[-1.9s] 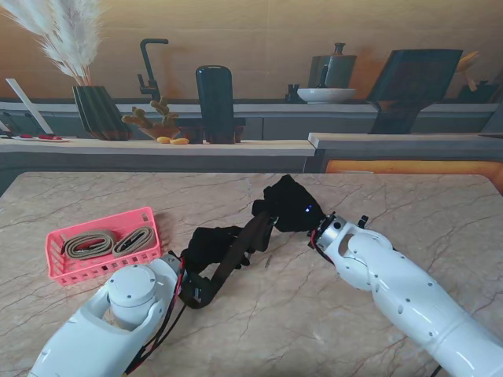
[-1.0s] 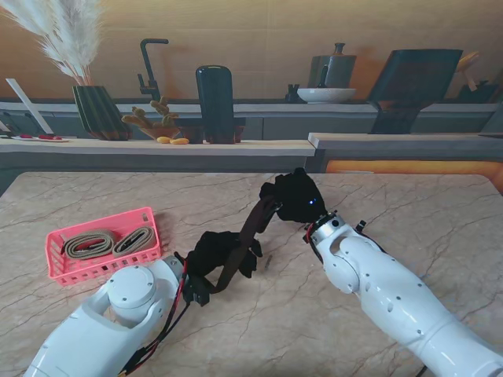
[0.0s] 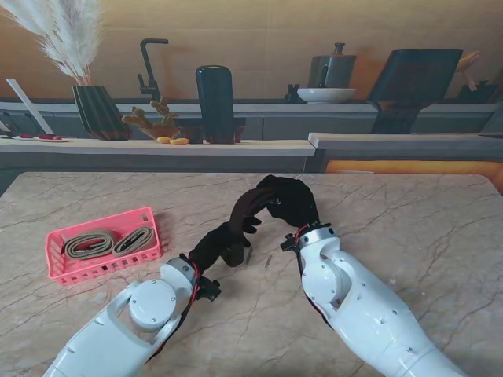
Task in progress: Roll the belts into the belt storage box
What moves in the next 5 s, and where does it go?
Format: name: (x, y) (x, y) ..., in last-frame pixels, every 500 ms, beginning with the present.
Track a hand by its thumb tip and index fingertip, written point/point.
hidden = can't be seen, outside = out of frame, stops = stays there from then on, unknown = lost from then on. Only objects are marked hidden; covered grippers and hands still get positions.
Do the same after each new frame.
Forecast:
dark brown belt: (245, 219) (239, 216) (235, 217) (233, 215) (234, 223) (237, 231) (237, 233) (235, 233) (233, 229) (227, 225) (228, 231)
left hand: (241, 238)/(260, 222) (236, 232)/(246, 207) (231, 228)/(237, 196) (229, 222)/(230, 186) (235, 226)/(247, 197) (240, 231)/(257, 210) (239, 236)/(255, 218) (236, 238)/(251, 221) (234, 235)/(249, 218) (230, 231)/(245, 220) (231, 235)/(245, 228)
right hand: (273, 203)/(259, 191) (258, 204)/(246, 192) (252, 206)/(239, 196) (243, 214)/(232, 200) (243, 225)/(235, 212) (243, 236)/(237, 222) (242, 241)/(238, 225) (241, 245)/(239, 227) (242, 248)/(241, 227) (254, 245)/(260, 235) (266, 237)/(262, 221)

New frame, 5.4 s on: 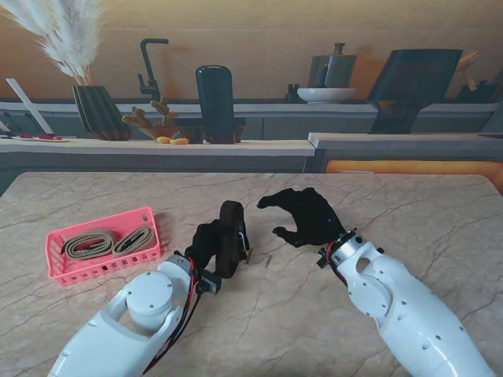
dark brown belt: (231, 238) (234, 248) (238, 255) (239, 257) (239, 256) (240, 251) (244, 239) (245, 232) (246, 235) (246, 241) (245, 245)
left hand: (233, 240)/(246, 235) (236, 246)/(250, 246) (238, 252)/(253, 251) (238, 253)/(254, 255) (237, 250)/(252, 250) (233, 242)/(248, 230) (232, 236)/(246, 215) (234, 234)/(248, 211) (237, 237)/(253, 220) (239, 241)/(256, 231) (239, 245)/(257, 238)
right hand: (274, 231)/(259, 206) (262, 230)/(237, 206) (253, 232)/(227, 216) (251, 235)/(227, 224) (251, 236)/(232, 225) (256, 232)/(241, 218) (263, 226)/(251, 210) (266, 222)/(256, 204) (263, 221)/(253, 204) (259, 224)/(248, 206) (257, 227)/(245, 208)

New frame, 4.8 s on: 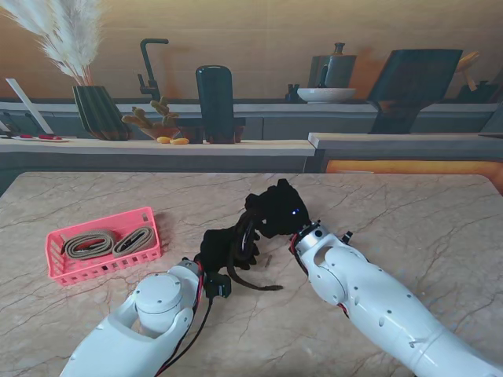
dark brown belt: (245, 243) (244, 247) (244, 248) (243, 252) (242, 252) (242, 240) (246, 223) (247, 217) (243, 216) (244, 212) (246, 206)
left hand: (239, 243)/(258, 236) (238, 246)/(256, 241) (238, 246)/(256, 242) (238, 248)/(256, 244) (235, 249)/(253, 246) (233, 242)/(249, 227) (235, 230)/(243, 197) (234, 222)/(243, 186) (227, 217)/(234, 178) (225, 215)/(231, 175) (227, 215)/(232, 174)
right hand: (258, 225)/(247, 207) (257, 229)/(241, 210) (257, 232)/(233, 211) (255, 234)/(233, 220) (251, 237)/(234, 226) (253, 229)/(241, 214) (259, 219)/(253, 202) (257, 218)/(255, 202) (251, 221)/(251, 205) (253, 216)/(255, 200) (256, 213)/(259, 196)

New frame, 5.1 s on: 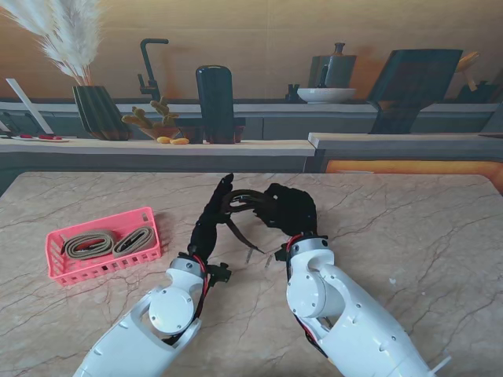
dark brown belt: (247, 205) (249, 202) (242, 203) (243, 211) (244, 219) (246, 228) (244, 232) (239, 234) (233, 235) (233, 229) (237, 224)
left hand: (227, 214)/(232, 174) (229, 215)/(234, 177) (233, 220)/(241, 185) (237, 222)/(249, 191) (241, 224)/(256, 197) (243, 231)/(261, 207) (240, 236)/(258, 214) (235, 239)/(249, 218) (229, 243)/(240, 221) (228, 238)/(239, 216) (230, 235)/(238, 213)
right hand: (256, 212)/(260, 196) (259, 207)/(263, 192) (250, 213)/(255, 196) (249, 222)/(250, 204) (247, 232)/(246, 213) (248, 241)/(247, 219) (247, 246)/(245, 224) (242, 250)/(240, 228) (238, 253)/(234, 232) (240, 250)/(236, 227) (245, 246)/(239, 222)

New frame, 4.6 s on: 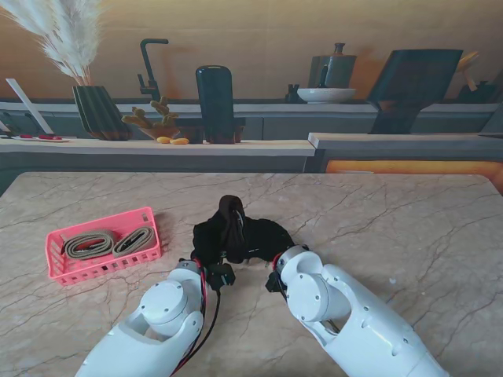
dark brown belt: (233, 228) (238, 223) (242, 221) (244, 216) (248, 210) (253, 206) (243, 213) (234, 220) (215, 213) (186, 200) (149, 202)
left hand: (228, 237)/(239, 215) (230, 235)/(238, 212) (231, 233)/(236, 205) (232, 227)/(236, 204) (237, 221)/(244, 199) (244, 218)/(252, 193) (244, 219)/(247, 201) (244, 220)/(242, 208) (230, 213)/(227, 203) (202, 201)/(199, 191) (164, 206)/(161, 190)
right hand: (240, 249)/(237, 226) (246, 245)/(240, 221) (250, 240)/(244, 216) (247, 236)/(246, 214) (248, 231)/(250, 210) (250, 229)/(254, 208) (243, 236)/(246, 215) (236, 244)/(238, 221) (237, 246)/(243, 226) (248, 244)/(257, 228) (262, 240)/(271, 225)

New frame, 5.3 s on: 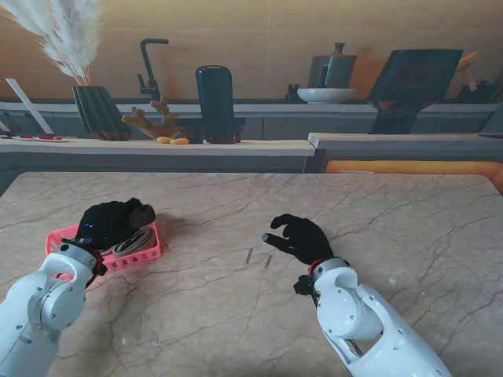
dark brown belt: (130, 221) (118, 233) (115, 237) (111, 241) (111, 243) (112, 246) (112, 247) (109, 247) stops
left hand: (143, 224)/(139, 203) (129, 240)/(126, 212) (127, 245)/(124, 217) (127, 249)/(125, 219) (135, 250)/(130, 218) (142, 251)/(136, 221) (146, 254)/(138, 218) (168, 242)/(164, 210) (186, 237)/(189, 207) (199, 239)/(204, 206) (200, 242)/(205, 203)
right hand: (264, 237)/(272, 226) (263, 235)/(272, 226) (263, 234)/(272, 227) (264, 234)/(272, 227) (265, 233)/(273, 227) (266, 233)/(273, 227) (266, 233)/(273, 227) (266, 236)/(273, 222) (265, 242)/(269, 218) (262, 245)/(267, 215) (260, 249)/(262, 210)

